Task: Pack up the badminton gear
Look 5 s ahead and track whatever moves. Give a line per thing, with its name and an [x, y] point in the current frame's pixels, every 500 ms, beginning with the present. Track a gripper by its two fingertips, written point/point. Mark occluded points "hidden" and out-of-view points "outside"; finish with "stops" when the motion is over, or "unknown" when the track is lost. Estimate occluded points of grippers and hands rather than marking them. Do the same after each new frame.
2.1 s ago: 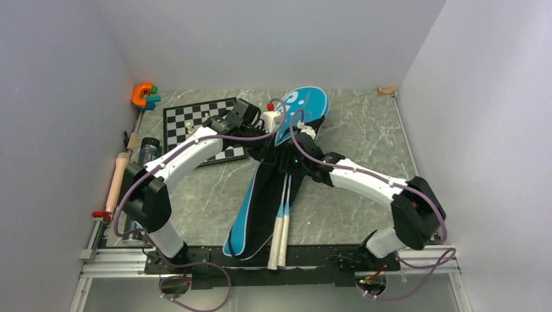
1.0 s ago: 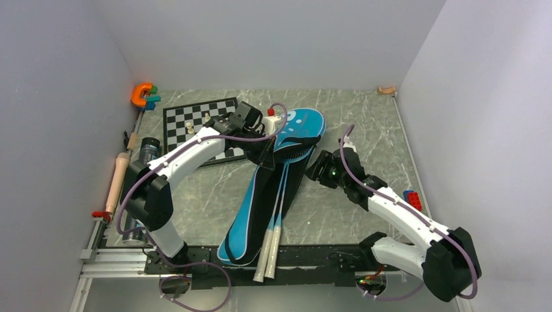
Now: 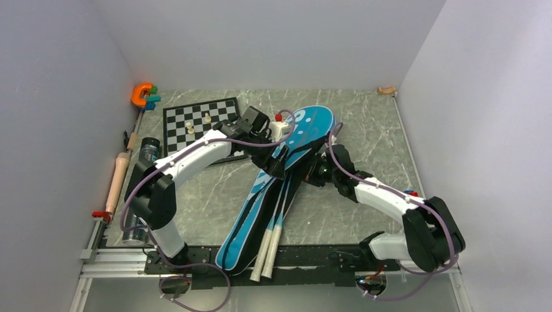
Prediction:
badminton racket with white grip: [284, 191] [284, 189] [285, 188] [288, 186] [284, 183] [279, 181] [274, 180] stops
badminton racket with white grip: [288, 191] [288, 189] [289, 187] [290, 186] [287, 184] [281, 183] [276, 182] stops
robot's left gripper: [272, 168]/[285, 178] [285, 172]/[295, 188] [286, 175]/[296, 192] [292, 185]/[293, 186] [288, 181]/[288, 181] [282, 180]/[282, 180] [277, 177]/[277, 177] stops
robot's right gripper: [297, 176]/[297, 176] [300, 171]/[300, 171] [298, 165]/[298, 165] [300, 166]/[300, 166] [322, 140]/[331, 151] [327, 135]/[334, 144] [325, 137]/[333, 146] [327, 129]/[332, 135] [325, 131]/[330, 136] [326, 135]/[331, 141] [327, 136]/[328, 137]

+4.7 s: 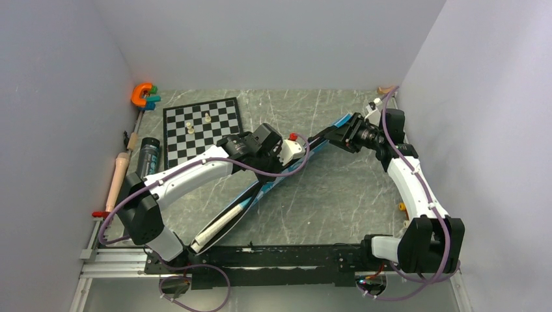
robot's right gripper: [326, 135]/[330, 140] [327, 138]/[327, 138] [317, 138]/[317, 138] [317, 143]/[319, 144] [319, 146]/[324, 151] [321, 136]/[325, 142] [323, 134]/[325, 137] [329, 141]/[329, 141] [333, 148]/[333, 148] [311, 159]/[311, 159] [288, 171]/[288, 171]

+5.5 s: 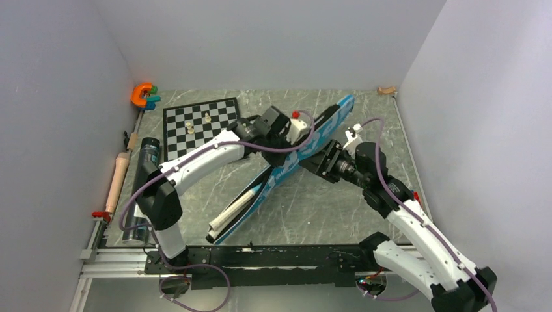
blue and black racket bag: [285, 166] [277, 150] [278, 156] [275, 156] [273, 156] [275, 156] [283, 166] [294, 175] [291, 184] stops
badminton racket with white grip: [280, 165] [277, 153] [277, 156] [276, 158] [273, 159] [276, 159] [285, 166] [298, 175] [293, 184] stops
badminton racket with white grip: [282, 168] [279, 154] [279, 158] [276, 160] [274, 161] [277, 160] [287, 165] [299, 174] [295, 183] stops
robot's left gripper: [283, 163]/[283, 163] [280, 146]/[280, 146] [281, 149]/[281, 149] [279, 150]/[279, 150] [277, 151]/[277, 151] [278, 150]/[278, 150] [271, 140]/[289, 147] [245, 116]/[259, 136] [245, 140]/[241, 166] [261, 132]/[255, 154] [265, 149]/[265, 149]
robot's right gripper: [300, 162]/[309, 168] [286, 170]/[306, 173] [264, 166]/[288, 163] [261, 161]/[283, 159] [259, 162]/[277, 160] [268, 164]/[274, 163] [285, 167]/[289, 166] [300, 174]/[302, 172] [293, 182]/[295, 179] stops

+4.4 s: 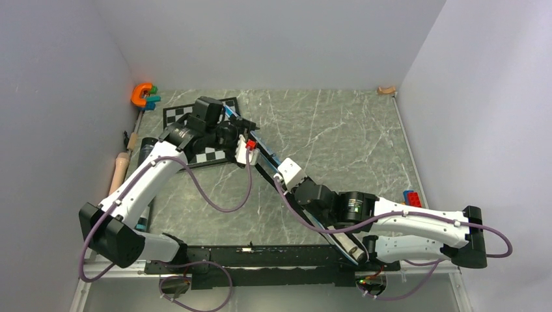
blue and black racket bag: [291, 184] [292, 186] [286, 169] [275, 176] [261, 193] [257, 194] [258, 190] stops
badminton racket with white grip: [293, 184] [294, 186] [290, 174] [279, 179] [265, 192] [260, 190] [260, 186] stops
badminton racket with white grip: [295, 183] [296, 185] [292, 173] [280, 179] [265, 193] [260, 192] [260, 187] stops
robot's left gripper: [260, 130]/[254, 153] [266, 147]/[264, 150] [264, 140]/[264, 140] [231, 146]/[231, 146] [225, 183]/[225, 183] [231, 178]/[231, 178] [231, 176]/[231, 176] stops
robot's right gripper: [292, 184]/[294, 182] [294, 184]/[296, 182] [298, 177]/[301, 175] [291, 180]/[299, 173] [294, 184]/[316, 166] [286, 164]/[304, 160] [255, 161]/[267, 161] [249, 168]/[257, 170] [249, 171]/[253, 172] stops

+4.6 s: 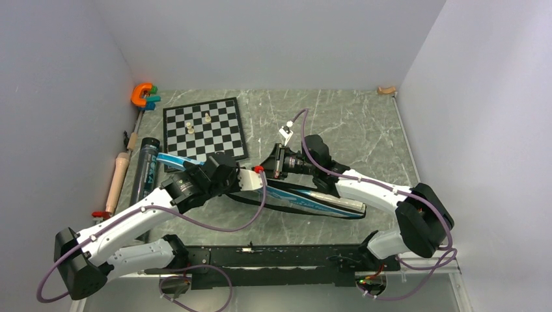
blue and black racket bag: [260, 188] [260, 187] [260, 187] [260, 186] [261, 189] [263, 194] [264, 195] [262, 193] [258, 186] [251, 179] [245, 175]
badminton racket with white grip: [261, 184] [261, 183] [261, 182] [262, 182] [263, 186] [265, 191] [266, 192] [264, 190] [260, 183] [252, 176] [246, 170]
badminton racket with white grip: [261, 185] [261, 185] [261, 184] [262, 184] [263, 187] [265, 193] [266, 194] [264, 192] [260, 185] [252, 177] [246, 172]
robot's left gripper: [233, 175]/[233, 175] [234, 174]/[234, 175] [234, 174]/[234, 174] [233, 172]/[233, 172] [235, 168]/[237, 178] [271, 177]/[271, 195] [286, 193]/[284, 207] [289, 197]/[289, 197] [280, 165]/[280, 165] [267, 164]/[267, 164] [266, 163]/[266, 163]
robot's right gripper: [251, 173]/[251, 173] [254, 172]/[254, 172] [266, 172]/[266, 172] [289, 176]/[289, 176] [301, 187]/[301, 187] [303, 194]/[303, 194] [304, 195]/[304, 195] [304, 194]/[304, 194] [310, 159]/[322, 155] [359, 140]/[363, 141] [372, 146]/[372, 146]

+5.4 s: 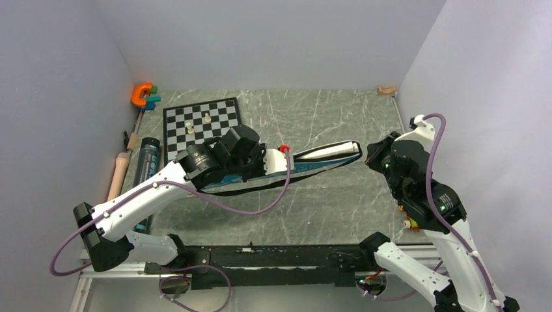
robot's right gripper: [369, 145]/[369, 145] [359, 148]/[359, 148] [346, 157]/[346, 157] [365, 143]/[366, 144] [345, 150]/[345, 150] [341, 135]/[352, 139] [305, 156]/[313, 159] [288, 151]/[292, 153] [279, 155]/[283, 156] [274, 154]/[276, 155] [282, 156]/[282, 156]

